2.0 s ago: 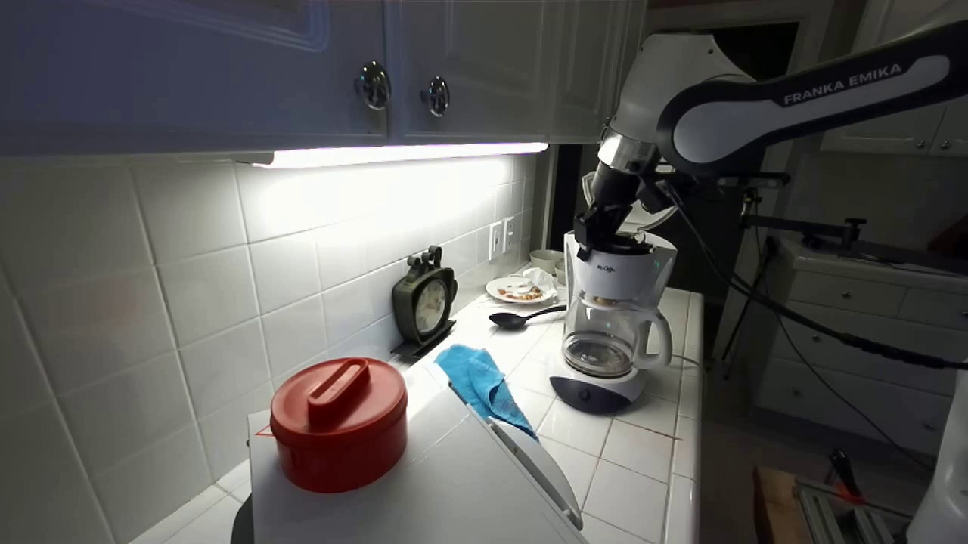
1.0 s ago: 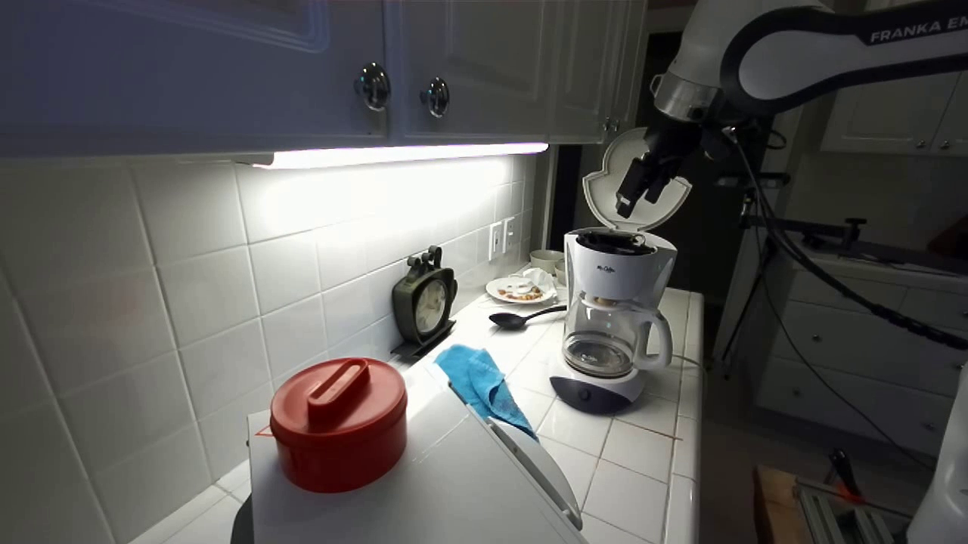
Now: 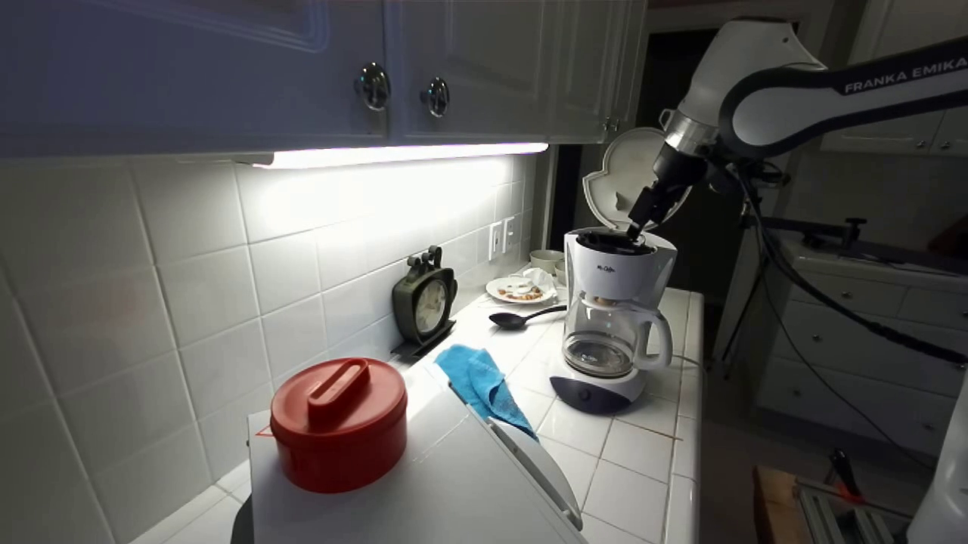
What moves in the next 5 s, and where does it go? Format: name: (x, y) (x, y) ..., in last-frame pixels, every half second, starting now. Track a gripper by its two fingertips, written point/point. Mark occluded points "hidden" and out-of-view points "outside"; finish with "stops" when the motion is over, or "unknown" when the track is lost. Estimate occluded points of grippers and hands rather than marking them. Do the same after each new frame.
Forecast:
gripper: (654, 221)/(632, 235) (647, 234)/(629, 243) (642, 241)/(637, 243) (641, 235)/(640, 236) (644, 238)/(643, 238) (659, 243)/(639, 247) (675, 213)/(646, 222) (700, 186)/(682, 205) (715, 161)/(698, 184) (719, 166)/(703, 188) (713, 157)/(696, 178)

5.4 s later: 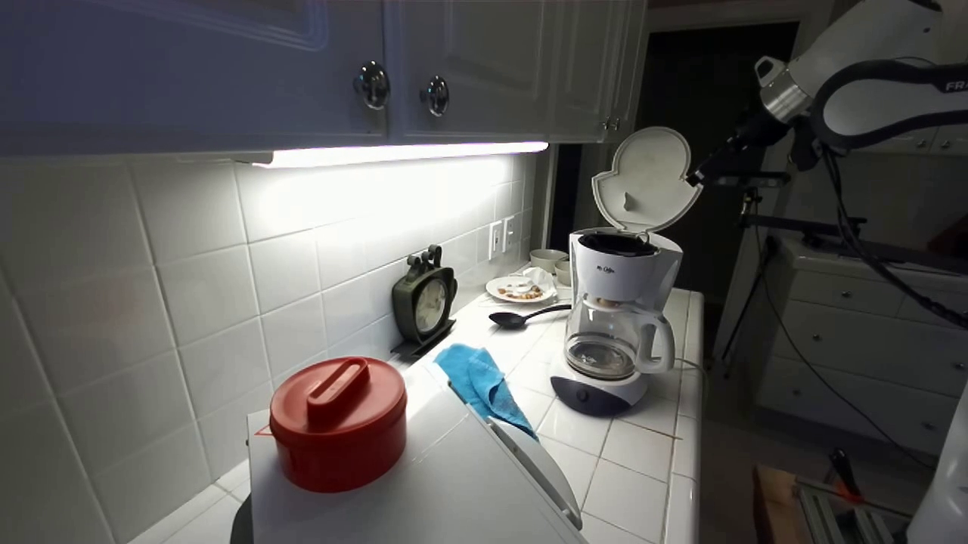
white coffee maker lid: (647, 181) (647, 181) (646, 180) (641, 178) (632, 179) (626, 196) (625, 209) (623, 221) (623, 227) stops
gripper: (708, 164)/(689, 182) (710, 164)/(691, 178) (694, 171)/(678, 179) (663, 165)/(652, 175) (646, 165)/(639, 175) (641, 182)/(642, 191) (640, 196)/(645, 204) (630, 204)/(642, 212) (624, 210)/(638, 218) (628, 220)/(643, 228) (627, 220)/(642, 229)

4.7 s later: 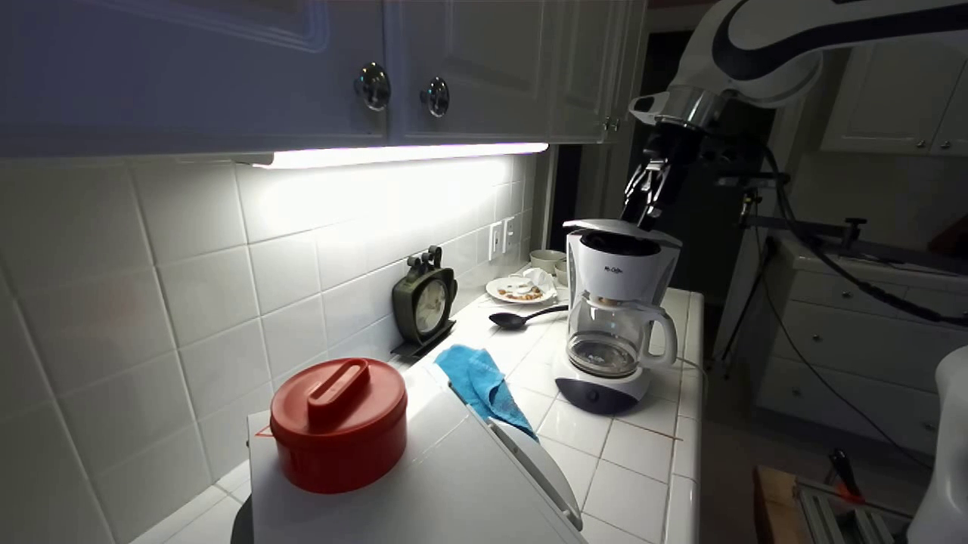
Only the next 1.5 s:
gripper: (627, 222)/(642, 230) (634, 211)/(647, 222) (662, 181)/(664, 192) (685, 162)/(680, 169)

